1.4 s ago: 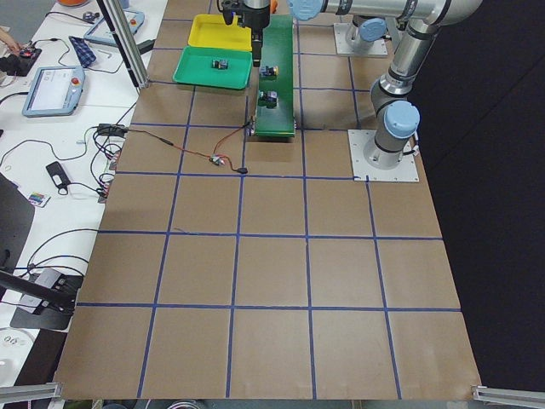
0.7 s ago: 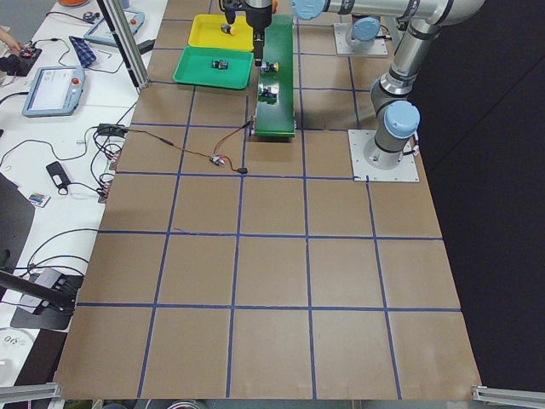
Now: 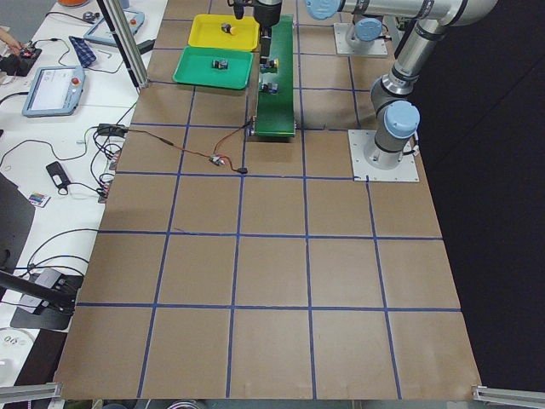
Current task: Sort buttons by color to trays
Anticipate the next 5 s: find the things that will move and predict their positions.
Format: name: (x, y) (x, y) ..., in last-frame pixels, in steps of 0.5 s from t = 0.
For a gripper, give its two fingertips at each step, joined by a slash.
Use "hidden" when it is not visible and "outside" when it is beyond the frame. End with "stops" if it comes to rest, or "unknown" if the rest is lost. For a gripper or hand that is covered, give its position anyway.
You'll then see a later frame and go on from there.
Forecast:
yellow push button: (270, 64) (270, 61) (270, 59) (270, 56) (270, 53) (270, 50) (250, 39) (231, 29) (225, 35) stops
green push button: (268, 88) (269, 85) (269, 83) (269, 80) (269, 78) (269, 75) (269, 72) (269, 70) (269, 67) (269, 65) (269, 62)
robot's left gripper: (263, 64)/(263, 46) (247, 70)/(248, 52) (247, 76)/(248, 58) (243, 77)/(244, 59) (243, 73)/(243, 55) (245, 67)/(245, 49) (240, 62)/(240, 44) (242, 70)/(242, 52) (252, 68)/(252, 51) (251, 68)/(252, 50) (251, 62)/(252, 45)
robot's right gripper: outside (271, 12)/(273, 4) (273, 29)/(275, 20) (268, 49)/(270, 39) (269, 56)/(271, 45) (268, 54)/(269, 48) (253, 36)/(255, 30) (230, 24)/(232, 18) (235, 15)/(239, 1) (255, 12)/outside (261, 37)/(263, 26)

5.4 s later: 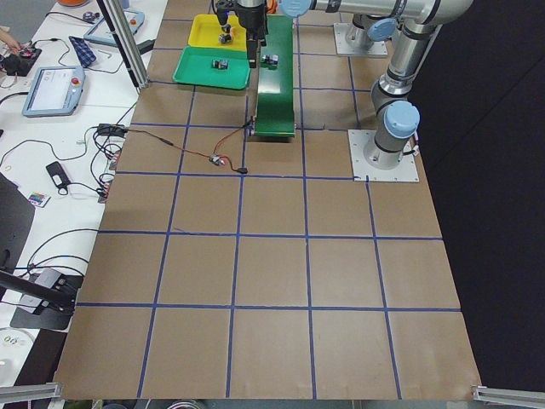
green push button: (269, 60) (269, 57) (268, 54) (265, 54) (253, 62) (241, 71) (231, 78) stops
robot's left gripper: (253, 68)/(254, 52) (257, 66)/(258, 50) (262, 61)/(265, 45) (261, 53)/(264, 37) stops
robot's right gripper: (265, 46)/(267, 36) (271, 59)/(274, 47) (275, 60)/(277, 51) (270, 53)/(271, 48) (244, 43)/(246, 38) (236, 41)/(238, 34) (245, 40)/(249, 29) (259, 24)/(264, 13) (272, 1)/outside outside outside

